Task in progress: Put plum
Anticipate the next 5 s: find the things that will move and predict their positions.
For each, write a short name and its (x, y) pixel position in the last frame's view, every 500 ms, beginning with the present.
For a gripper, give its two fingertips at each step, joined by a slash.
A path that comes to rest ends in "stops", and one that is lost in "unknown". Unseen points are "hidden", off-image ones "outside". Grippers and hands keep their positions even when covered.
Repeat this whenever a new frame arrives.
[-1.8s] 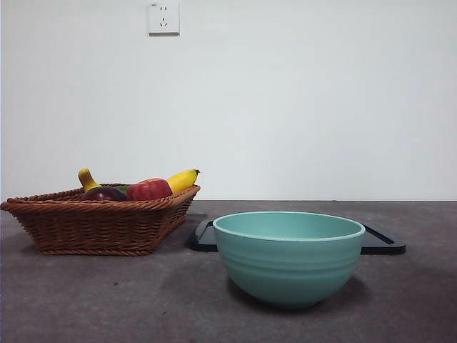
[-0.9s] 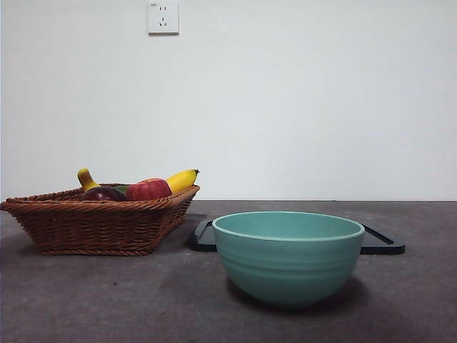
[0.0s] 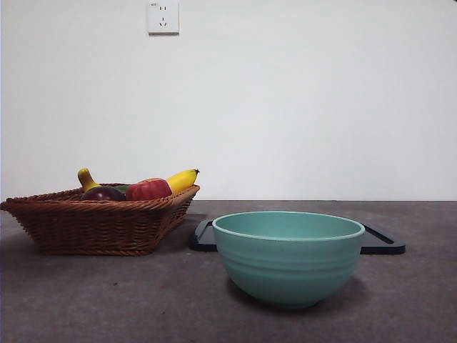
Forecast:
dark purple plum: (103, 207) (103, 207) (103, 207) (103, 207) (103, 207) (101, 195) (174, 114) (268, 155) (288, 229) (287, 242) (286, 245)
left gripper: outside outside outside (71, 123)/(120, 106) (78, 179)/(124, 173) (82, 195)/(124, 201) (151, 125)/(197, 113) (241, 165)/(296, 161) (262, 228)/(311, 238) (268, 213)/(319, 222) (253, 162)/(305, 162)

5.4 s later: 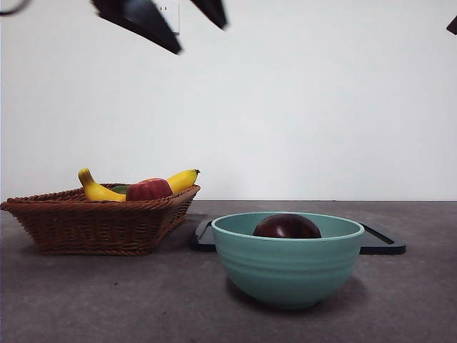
dark purple plum: (286, 245) (286, 245) (286, 245) (286, 245) (287, 245) (287, 229) (288, 165) (284, 185) (283, 203) (283, 210) (283, 210)
teal bowl: (288, 259) (288, 259) (288, 259) (288, 259) (289, 258) (288, 242) (283, 174) (283, 192) (283, 210) (283, 217) (283, 217)
left gripper: (179, 52)/(225, 27) (105, 111)/(143, 55) (93, 125)/(131, 67) stops
right gripper: (450, 31)/(456, 54) (453, 33)/(456, 57) (455, 41)/(456, 74) (352, 143)/(394, 176) (321, 222)/(352, 227) (323, 221)/(334, 220) (318, 158)/(330, 159) (313, 179)/(322, 180) (312, 198)/(321, 198) (312, 191)/(327, 193) (340, 106)/(360, 114)

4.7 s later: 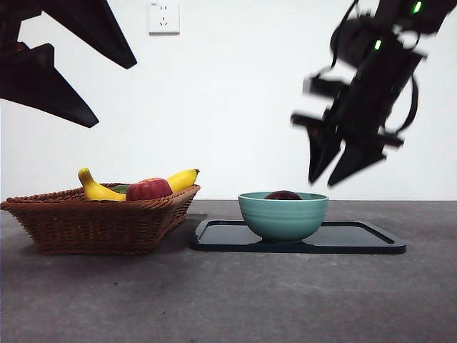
dark purple plum: (283, 210) (283, 210) (283, 210) (283, 210) (283, 210) (283, 210) (283, 210) (283, 210) (281, 210) (285, 176) (235, 37)
left gripper: (95, 124)/(133, 66) (97, 124)/(135, 65) (100, 122)/(137, 63) (101, 121)/(138, 62) (116, 112)/(154, 57) (173, 80)/(219, 38) (240, 125)/(286, 104) (261, 192)/(307, 187) (264, 208)/(301, 207) (268, 171)/(306, 174) (217, 37)/(255, 29)
right gripper: (311, 183)/(330, 186) (358, 60)/(379, 70) (379, 66)/(398, 81) (389, 61)/(407, 79) (390, 57)/(409, 76) (390, 57)/(409, 77) (394, 61)/(413, 81) (409, 74)/(429, 94) (411, 76)/(431, 95) (414, 79)/(433, 96) (418, 64)/(437, 83)

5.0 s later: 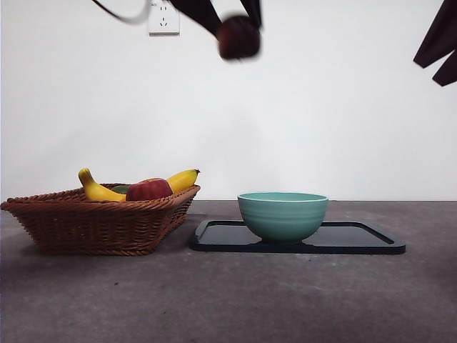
dark purple plum: (239, 38) (156, 21) (95, 34) (93, 154) (93, 197) (93, 207) stops
left gripper: (221, 38)/(258, 30) (135, 17)/(179, 13) (72, 26)/(121, 27) (76, 148)/(118, 153) (76, 195)/(118, 201) (84, 116)/(128, 104) (64, 53)/(101, 15) (58, 42)/(93, 0) stops
right gripper: (418, 64)/(436, 83) (426, 57)/(445, 77) (432, 53)/(451, 73) (432, 53)/(451, 73) (432, 53)/(451, 73) (434, 56)/(453, 74) (432, 55)/(452, 73) (431, 54)/(451, 73) (382, 50)/(416, 70) (330, 122)/(364, 133) (309, 195)/(341, 201)

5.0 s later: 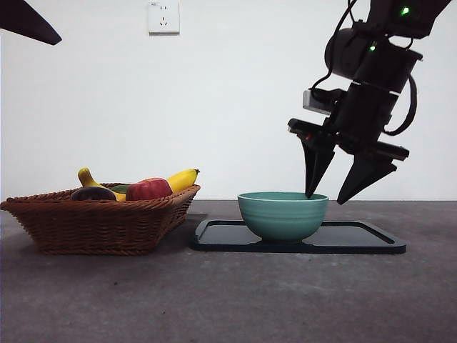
teal bowl: (283, 217) (283, 214) (293, 109) (313, 98) (307, 212) (292, 259) (289, 261) stops
left gripper: (59, 42)/(93, 0) (56, 44)/(91, 0) (54, 45)/(89, 0) (52, 46)/(87, 0) (52, 46)/(87, 0) (52, 46)/(87, 0) (52, 46)/(87, 0) (52, 46)/(87, 0) (52, 46)/(87, 0) (63, 17)/(71, 7) (64, 15)/(70, 7)
right gripper: (308, 198)/(340, 204) (314, 202)/(322, 200) (329, 95)/(340, 96) (352, 74)/(370, 76) (341, 196)/(358, 191) (329, 239)/(346, 236) (319, 166)/(351, 175) (383, 45)/(416, 78) (412, 12)/(443, 53) (425, 27)/(434, 37) (426, 29)/(433, 36)

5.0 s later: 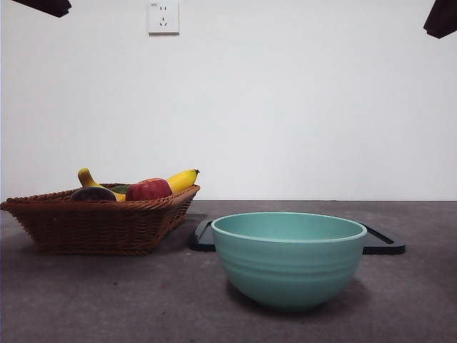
right gripper: (426, 29)/(433, 36) (426, 29)/(433, 36) (426, 29)/(433, 36) (426, 29)/(433, 36) (426, 29)/(433, 36) (426, 29)/(433, 36) (426, 29)/(433, 36) (426, 29)/(433, 36) (432, 12)/(439, 17) outside outside

